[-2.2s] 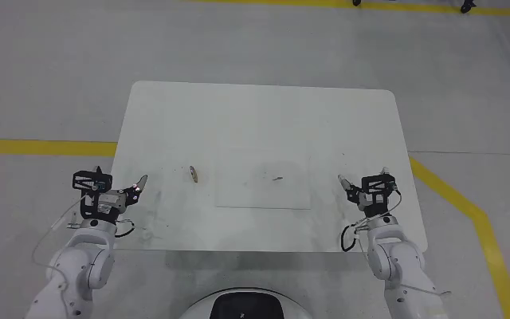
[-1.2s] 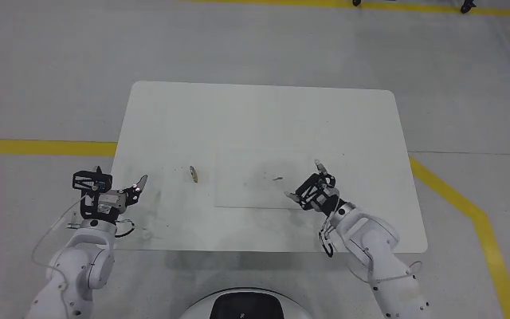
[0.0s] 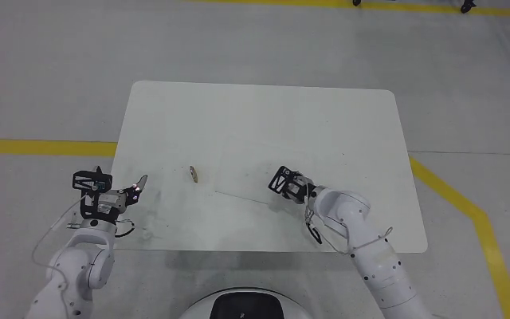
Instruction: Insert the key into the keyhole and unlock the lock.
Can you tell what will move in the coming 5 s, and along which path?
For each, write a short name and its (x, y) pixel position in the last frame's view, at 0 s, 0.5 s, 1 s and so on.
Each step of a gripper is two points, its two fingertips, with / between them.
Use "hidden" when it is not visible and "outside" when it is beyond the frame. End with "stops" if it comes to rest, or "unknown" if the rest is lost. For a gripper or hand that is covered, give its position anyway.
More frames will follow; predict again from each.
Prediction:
small metal key: hidden (285, 168) (299, 165) (292, 167) (287, 171) (282, 175) (270, 182) (264, 186) stops
robot's left gripper: (94, 168)/(149, 177) (94, 168)/(149, 177) (94, 168)/(149, 177) (82, 136)/(148, 151) (157, 128)/(203, 144) (192, 141)/(198, 142) (237, 176)/(233, 173) (252, 182)/(257, 185) (263, 180)/(267, 182) stops
robot's right gripper: (278, 177)/(278, 177) (278, 173)/(278, 173) (301, 164)/(302, 164) (293, 167)/(293, 167) (292, 165)/(293, 165) (284, 174)/(284, 174) (271, 182)/(271, 182) (264, 186)/(264, 186) stops

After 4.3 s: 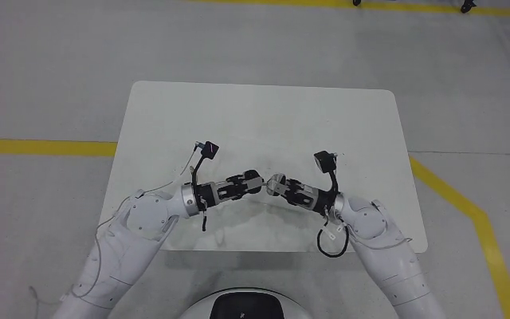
small metal key: (266, 184) (265, 185) (265, 186) (263, 186) (261, 186) (260, 193) (261, 193) (261, 184) (296, 159) stops
robot's left gripper: (262, 179)/(264, 180) (262, 182)/(263, 183) (261, 183)/(265, 185) (262, 184)/(262, 184) (256, 186)/(256, 186) (254, 192)/(254, 192) (255, 191)/(255, 191) (246, 179)/(253, 184) (159, 178)/(188, 192) (155, 181)/(193, 189) (167, 168)/(199, 173)
robot's right gripper: (268, 183)/(268, 183) (265, 184)/(265, 183) (266, 184)/(266, 183) (266, 185)/(266, 184) (268, 193)/(268, 188) (265, 196)/(264, 192) (262, 191)/(262, 191) (266, 184)/(266, 183) (302, 160)/(302, 160) stops

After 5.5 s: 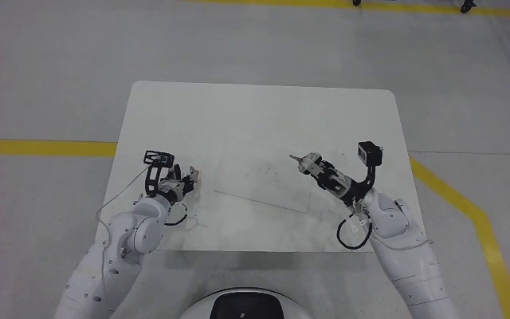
small metal key: (296, 159) (296, 159) (296, 159) (296, 159) (296, 159) (296, 159) (296, 151) (288, 144) (281, 147) (282, 141) (275, 145)
brass padlock: (194, 174) (193, 173) (192, 172) (196, 166) (220, 156) (238, 150) (254, 156) (260, 160) (264, 162) (264, 163) (257, 163)
robot's left gripper: (178, 169)/(200, 172) (183, 168)/(200, 171) (192, 169)/(192, 169) (190, 159)/(190, 159) (224, 153)/(224, 152) (233, 140)/(233, 140) (248, 147)/(248, 147) (262, 155)/(262, 154) stops
robot's right gripper: (302, 160)/(302, 160) (302, 160)/(302, 160) (302, 160)/(302, 160) (302, 160)/(302, 160) (302, 160)/(302, 160) (302, 160)/(302, 160) (305, 154)/(305, 154) (287, 146)/(287, 146) (281, 156)/(281, 156) (286, 142)/(286, 142) (270, 151)/(270, 151)

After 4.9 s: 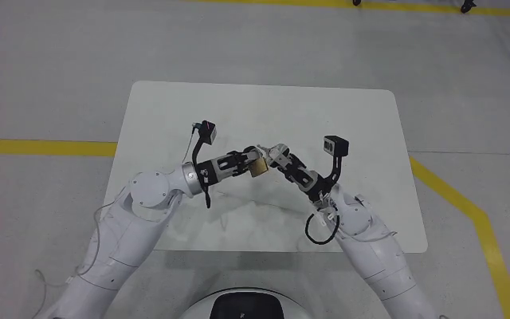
small metal key: (265, 149) (315, 128) (332, 125) (346, 130) (351, 140) (328, 153) (305, 165) (287, 175) (285, 172) stops
brass padlock: (257, 163) (257, 163) (263, 161) (265, 165) (266, 170) (268, 167) (271, 165) stops
robot's left gripper: (262, 153)/(262, 153) (261, 156)/(261, 156) (268, 154)/(268, 153) (265, 154)/(265, 154) (278, 170)/(278, 169) (284, 172)/(284, 171) (284, 172)/(284, 171) (276, 162)/(276, 161) stops
robot's right gripper: (270, 151)/(270, 150) (320, 132)/(320, 132) (345, 128)/(345, 128) (353, 125)/(353, 125) (356, 149)/(357, 149) (354, 152)/(354, 151) (316, 167)/(316, 166) (291, 178)/(291, 177) (292, 172)/(292, 171) (285, 173)/(285, 173) (284, 172)/(284, 171)

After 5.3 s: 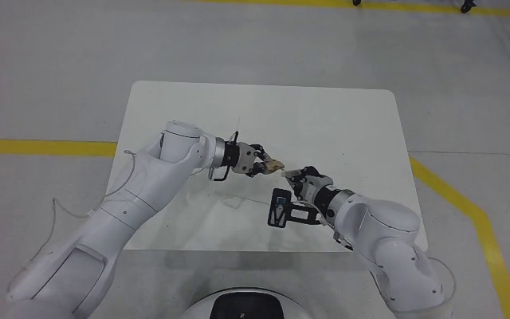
robot's right gripper: (287, 173)/(287, 172) (288, 172)/(288, 171) (294, 170)/(294, 170) (287, 169)/(288, 168) (292, 162)/(292, 162) (285, 166)/(285, 165) (278, 176)/(278, 175) (283, 177)/(283, 176) (281, 177)/(281, 177) (283, 180)/(283, 179) (279, 185)/(279, 184)

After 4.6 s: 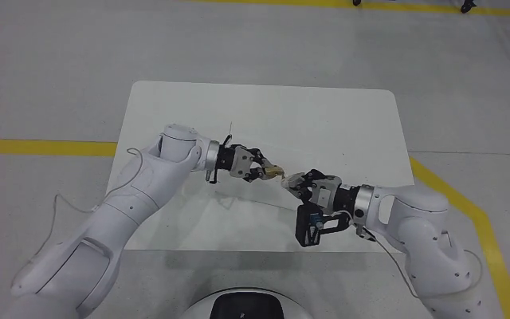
small metal key: (284, 179) (280, 182) (280, 179) (280, 178) (280, 174) (279, 161) (278, 148) (279, 141) (281, 138) (288, 139) (294, 143)
brass padlock: (272, 170) (275, 171) (275, 171) (275, 171) (275, 168) (274, 156) (272, 143) (272, 135) (272, 130) (280, 131) (286, 135)
robot's left gripper: (279, 171)/(279, 171) (282, 172)/(282, 172) (282, 173)/(282, 173) (282, 172)/(282, 172) (283, 172)/(283, 172) (279, 163)/(279, 163) (278, 160)/(278, 159) (270, 121)/(270, 120) (269, 119)/(269, 119) (286, 125)/(286, 124) (289, 128)/(289, 127)
robot's right gripper: (283, 182)/(283, 181) (279, 184)/(279, 184) (280, 182)/(280, 182) (280, 181)/(280, 181) (280, 180)/(280, 179) (281, 182)/(283, 161) (294, 191)/(307, 134) (289, 177)/(323, 124) (287, 179)/(322, 124) (284, 159)/(301, 134) (286, 157)/(299, 138)

